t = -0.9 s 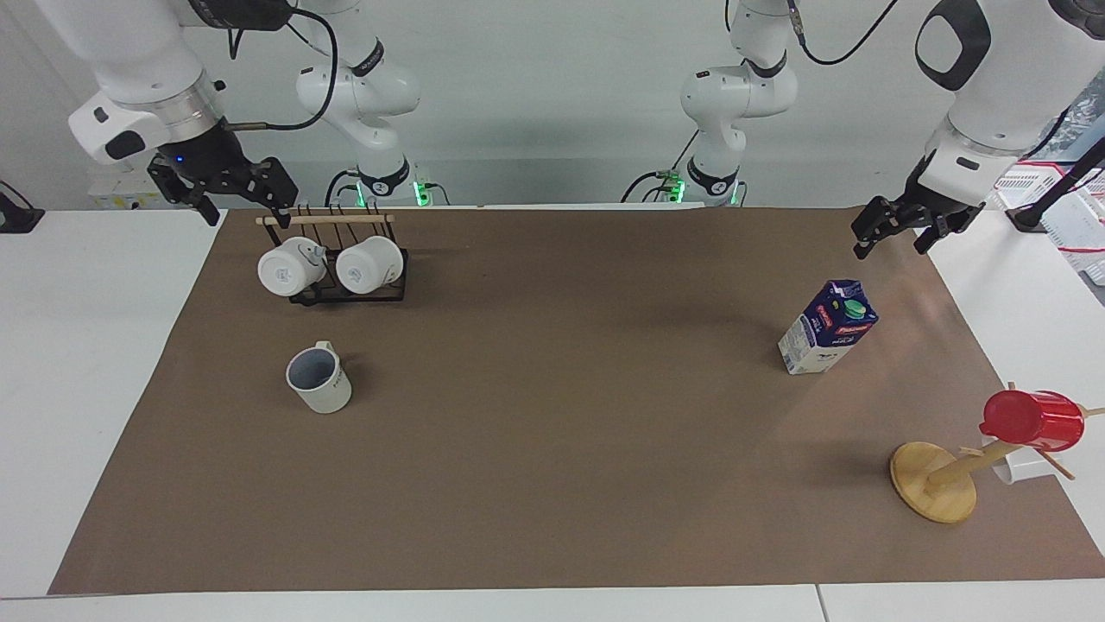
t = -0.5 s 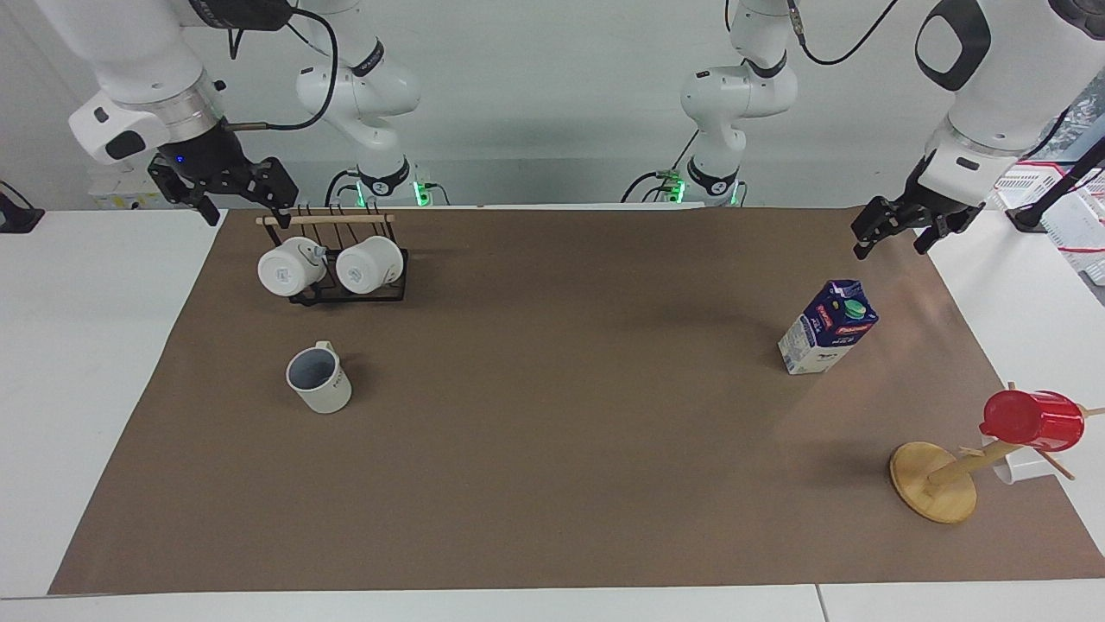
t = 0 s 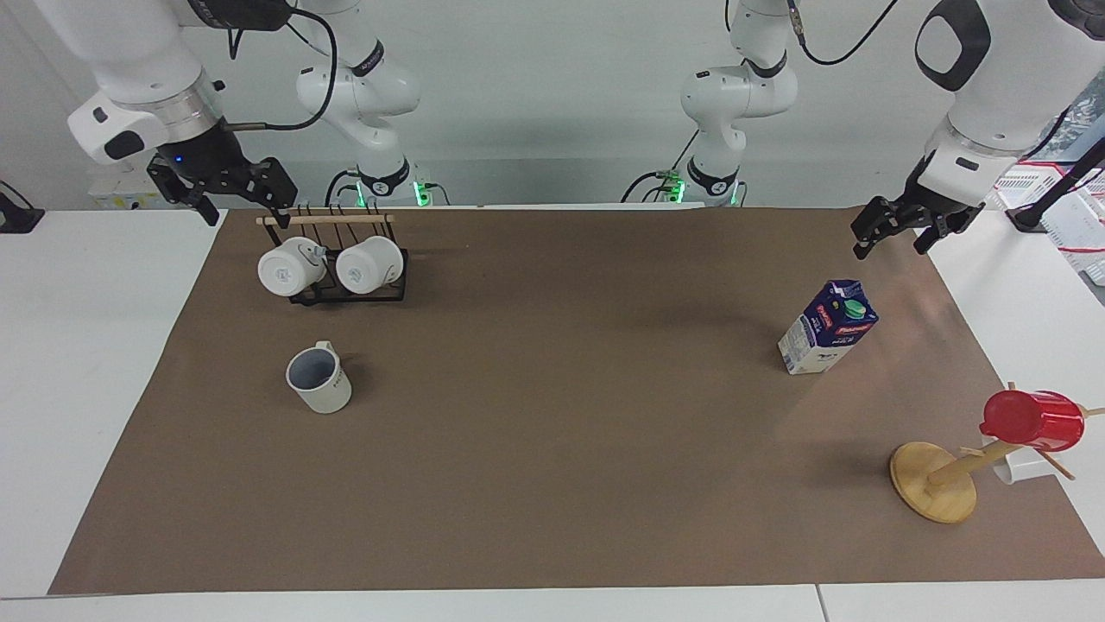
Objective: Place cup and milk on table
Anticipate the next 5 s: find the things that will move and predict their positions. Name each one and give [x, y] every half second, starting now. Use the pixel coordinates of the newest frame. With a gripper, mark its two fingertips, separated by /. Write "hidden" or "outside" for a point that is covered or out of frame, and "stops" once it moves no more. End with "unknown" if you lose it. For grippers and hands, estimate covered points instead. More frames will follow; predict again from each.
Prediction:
white cup with dark interior: [319, 377] [319, 377] [319, 377] [319, 377] [319, 377] [319, 377] [319, 377] [321, 375] [424, 363] [510, 356] [519, 357]
blue and white milk carton: [827, 328] [827, 328] [827, 328] [827, 328] [827, 328] [827, 328] [834, 332] [851, 308] [848, 287] [845, 287] [766, 305]
robot's left gripper: [862, 255]/[919, 250] [862, 260]/[918, 254] [850, 290]/[904, 284] [834, 315]/[883, 309] [826, 317]/[875, 311] [826, 317]/[875, 312] [842, 321]/[865, 318] [864, 290]/[887, 287] [862, 271]/[885, 268] [863, 270]/[886, 267] [809, 278]/[832, 274]
robot's right gripper: [217, 220]/[283, 223] [217, 220]/[284, 223] [218, 220]/[284, 223] [212, 263]/[278, 260] [217, 359]/[279, 345] [254, 384]/[308, 368] [278, 390]/[306, 381] [296, 385]/[298, 384] [397, 371]/[399, 371] [489, 359]/[491, 359] [501, 362]/[504, 361]

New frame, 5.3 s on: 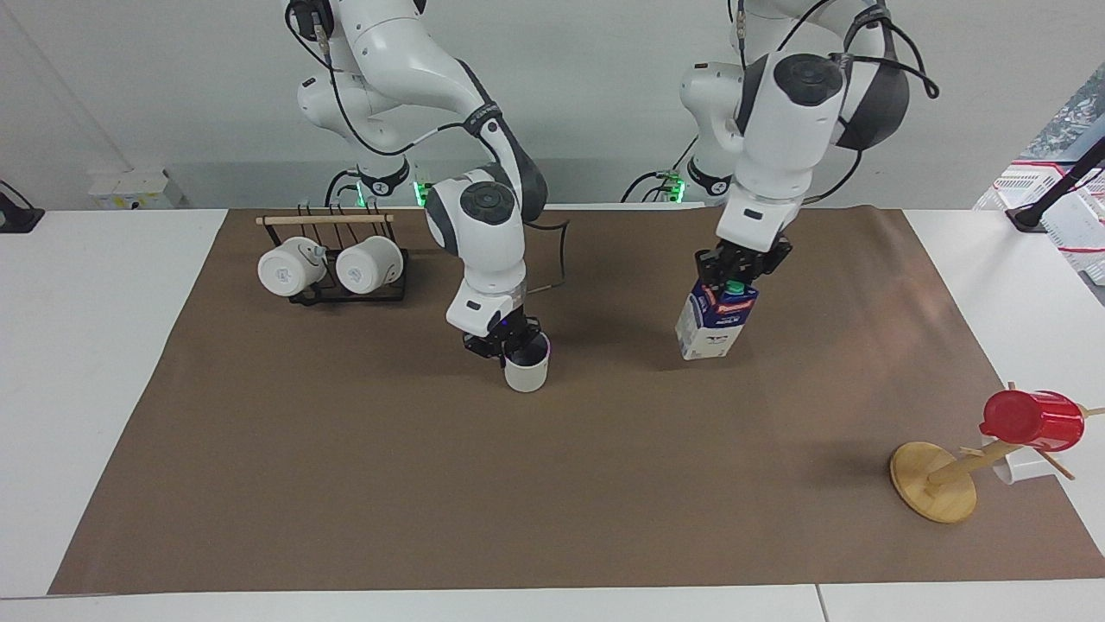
blue and white milk carton: [715, 316] [642, 337] [596, 346] [584, 347] stops
robot's left gripper: [718, 298]/[741, 293] [632, 323]/[654, 316] [583, 330]/[605, 323] [574, 332]/[596, 326] [567, 335]/[599, 327] [614, 293]/[667, 278] [738, 276]/[792, 263] [834, 264]/[891, 257] [872, 243]/[932, 238] [852, 250]/[909, 246] [850, 250]/[907, 246]
robot's right gripper: [503, 363]/[506, 363] [454, 355]/[499, 348] [316, 312]/[376, 313] [226, 244]/[290, 248] [227, 237]/[291, 239] [228, 237]/[292, 238] [228, 237]/[292, 238] [228, 237]/[292, 238] [229, 237]/[293, 238] [224, 233]/[289, 233] [226, 226]/[291, 225]

